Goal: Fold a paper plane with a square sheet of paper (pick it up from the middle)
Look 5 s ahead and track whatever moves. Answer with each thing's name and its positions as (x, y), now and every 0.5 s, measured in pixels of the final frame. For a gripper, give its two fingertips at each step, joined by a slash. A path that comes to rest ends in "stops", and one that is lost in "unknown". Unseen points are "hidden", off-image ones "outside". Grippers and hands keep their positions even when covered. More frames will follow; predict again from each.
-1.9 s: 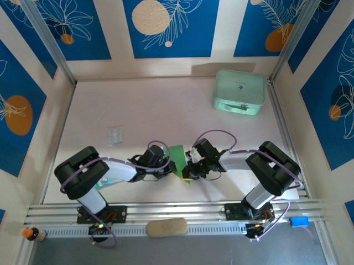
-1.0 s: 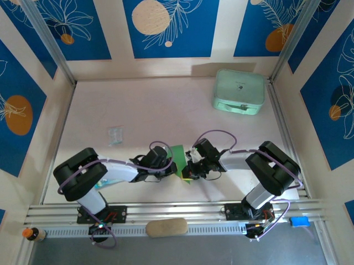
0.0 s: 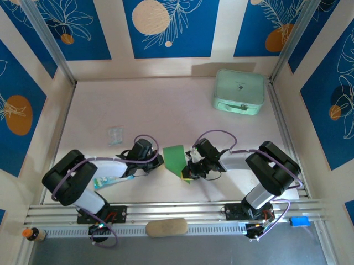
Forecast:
robot's left gripper: (163, 161)/(163, 161) (172, 160)/(172, 160) (174, 165)/(174, 165) (173, 165)/(173, 165) (174, 166)/(174, 166) (174, 166)/(174, 166) (175, 165)/(175, 165) (175, 162)/(175, 162) stops
robot's right gripper: (183, 177)/(183, 177) (183, 177)/(183, 177) (184, 177)/(184, 177) (175, 171)/(175, 171) (182, 178)/(182, 178) (188, 181)/(188, 181) (192, 182)/(192, 182) (187, 171)/(187, 171) (186, 170)/(186, 170) (182, 170)/(182, 170) (184, 174)/(184, 174)

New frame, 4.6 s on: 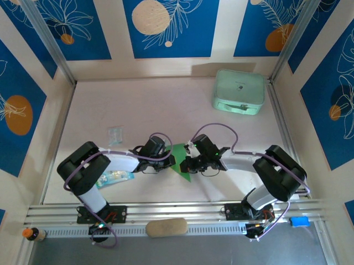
robot's left gripper: (174, 162)/(174, 162) (174, 161)/(174, 161) (177, 165)/(177, 165) (176, 169)/(176, 169) (176, 168)/(176, 168) (178, 168)/(178, 168) (169, 162)/(169, 162) (161, 161)/(161, 161) (164, 161)/(165, 160) stops
robot's right gripper: (181, 170)/(181, 170) (184, 174)/(184, 174) (184, 174)/(184, 174) (184, 174)/(184, 174) (184, 174)/(184, 174) (184, 174)/(184, 174) (184, 173)/(184, 173) (184, 174)/(184, 174) (190, 164)/(193, 164) (187, 165)/(191, 166) (188, 165)/(188, 165)

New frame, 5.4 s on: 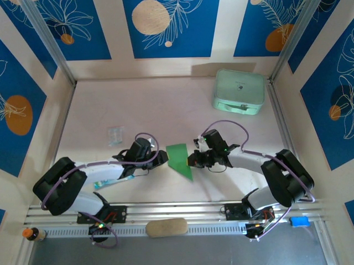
robot's left gripper: (162, 161)/(167, 158) (163, 161)/(170, 157) (164, 161)/(171, 157) (169, 159)/(175, 155) (175, 156)/(176, 155) (173, 152)/(173, 152) (169, 152)/(169, 152) stops
robot's right gripper: (188, 163)/(188, 163) (186, 162)/(186, 162) (189, 162)/(189, 162) (191, 161)/(191, 161) (192, 161)/(192, 161) (190, 162)/(193, 163) (191, 157)/(198, 154) (191, 162)/(197, 159) (180, 174)/(184, 168) (181, 169)/(184, 165) (182, 167)/(184, 166)

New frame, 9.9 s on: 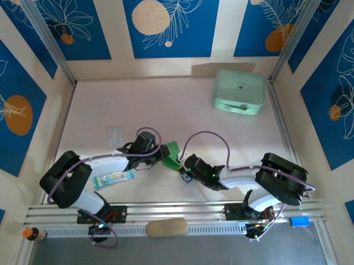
robot's left gripper: (162, 156)/(168, 153) (166, 153)/(168, 152) (166, 153)/(166, 153) (166, 153)/(166, 153) (166, 153)/(166, 153) (159, 150)/(164, 146) (157, 152)/(162, 148) (160, 152)/(163, 149) (165, 153)/(166, 152) (168, 159)/(168, 159) (170, 161)/(170, 161)

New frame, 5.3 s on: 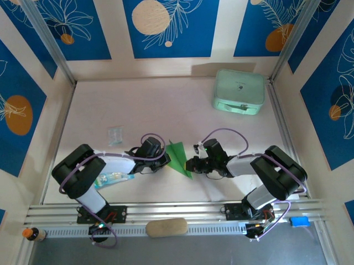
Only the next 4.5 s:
robot's left gripper: (170, 161)/(170, 161) (169, 161)/(169, 161) (169, 159)/(169, 159) (167, 153)/(175, 149) (162, 149)/(174, 143) (165, 151)/(176, 145) (170, 149)/(174, 146) (171, 150)/(171, 150) stops
robot's right gripper: (185, 167)/(186, 167) (186, 166)/(186, 166) (186, 166)/(186, 166) (181, 163)/(181, 163) (184, 167)/(185, 166) (183, 166)/(184, 166) (182, 168)/(184, 167) (181, 173)/(186, 168) (182, 170)/(186, 166) (185, 169)/(189, 166)

